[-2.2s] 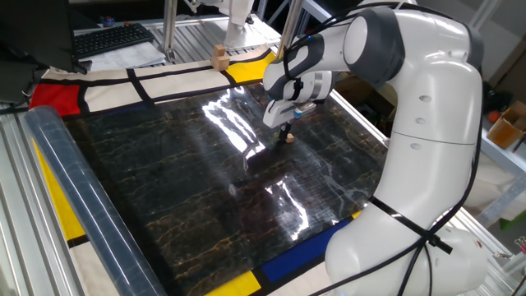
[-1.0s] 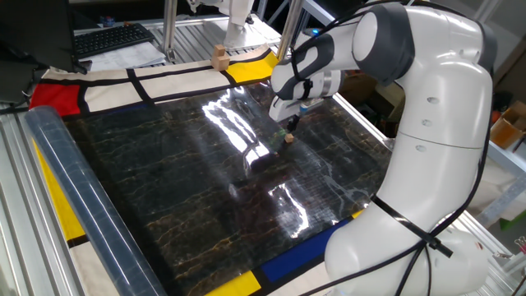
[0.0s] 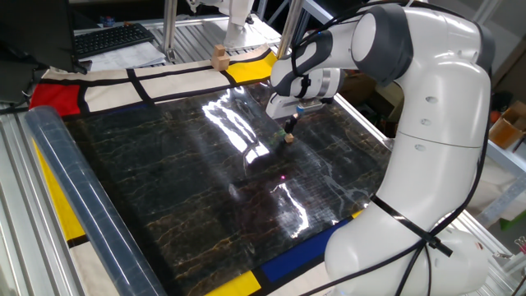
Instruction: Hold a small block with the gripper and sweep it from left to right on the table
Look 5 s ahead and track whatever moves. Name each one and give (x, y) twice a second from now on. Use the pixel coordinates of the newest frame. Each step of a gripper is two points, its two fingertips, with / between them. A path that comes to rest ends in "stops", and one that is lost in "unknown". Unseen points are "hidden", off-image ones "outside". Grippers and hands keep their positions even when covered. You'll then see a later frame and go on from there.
robot gripper: (287, 132)/(289, 132) (287, 132)/(289, 132) (284, 133)/(292, 131) (280, 134)/(296, 130) (276, 135)/(299, 129) (273, 137)/(298, 132) stops

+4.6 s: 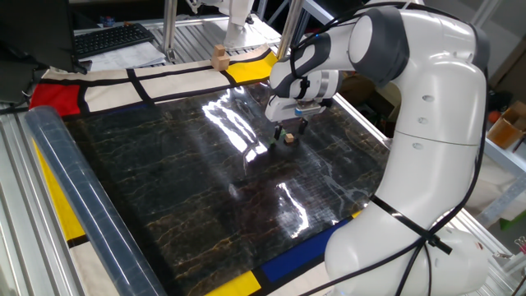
robot gripper: (276, 140)/(301, 134) (276, 140)/(300, 134) (275, 141)/(300, 135) (276, 140)/(299, 135) (280, 140)/(295, 136) (283, 139)/(292, 136) stops

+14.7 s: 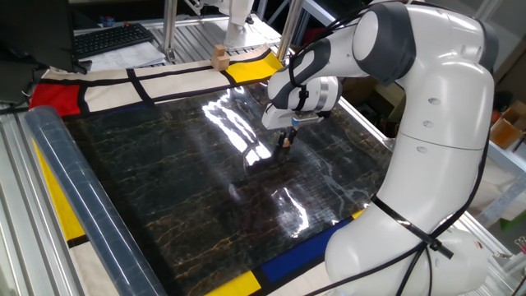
small wooden block: (285, 142) (285, 142) (285, 142) (285, 143) (284, 144) (284, 144) (282, 145) (280, 146) (279, 147) (277, 149) (276, 150)
robot gripper: (280, 145)/(290, 143) (280, 145)/(290, 143) (280, 145)/(290, 143) (280, 146)/(289, 144) (279, 147)/(288, 144) (279, 147)/(288, 145) (277, 148)/(286, 146) (275, 150)/(284, 147) (275, 150)/(284, 148) (272, 153)/(281, 150) (270, 154)/(279, 151)

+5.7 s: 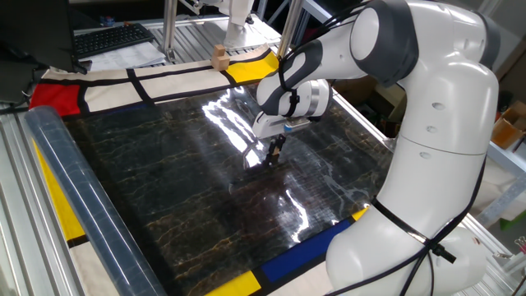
small wooden block: (276, 150) (275, 150) (275, 150) (275, 150) (273, 150) (272, 150) (273, 150) (272, 150) (270, 151) (269, 151) (265, 154)
robot gripper: (270, 154)/(279, 151) (270, 152)/(279, 150) (269, 152)/(278, 150) (269, 152)/(278, 150) (268, 153)/(277, 150) (267, 153)/(276, 150) (268, 153)/(277, 150) (267, 153)/(276, 151) (265, 153)/(274, 151) (264, 154)/(273, 151) (260, 156)/(269, 154)

